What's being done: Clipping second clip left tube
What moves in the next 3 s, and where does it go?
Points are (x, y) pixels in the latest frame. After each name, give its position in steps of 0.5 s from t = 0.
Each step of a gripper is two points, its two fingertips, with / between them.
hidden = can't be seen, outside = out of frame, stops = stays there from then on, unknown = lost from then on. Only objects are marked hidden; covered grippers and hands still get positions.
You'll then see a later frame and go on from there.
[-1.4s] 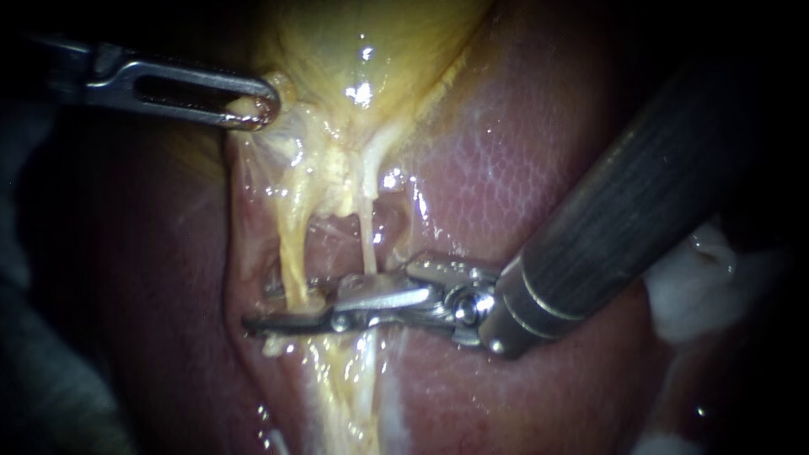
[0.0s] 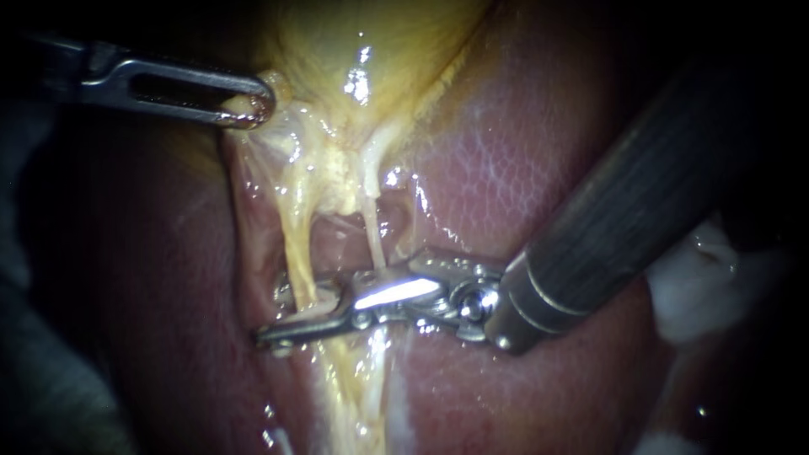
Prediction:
white surgical clip: (305, 308) (314, 314) (324, 319) (327, 325) (321, 327) (315, 336) (315, 340)
yellow tissue tube: (305, 293) (311, 295) (317, 297) (321, 300) stops
right gripper: (257, 339)/(277, 288) (271, 349)/(281, 297) (286, 360)/(284, 305) (295, 372)/(283, 313) (291, 376)/(273, 314) (288, 384)/(267, 323) (282, 382)/(266, 337)

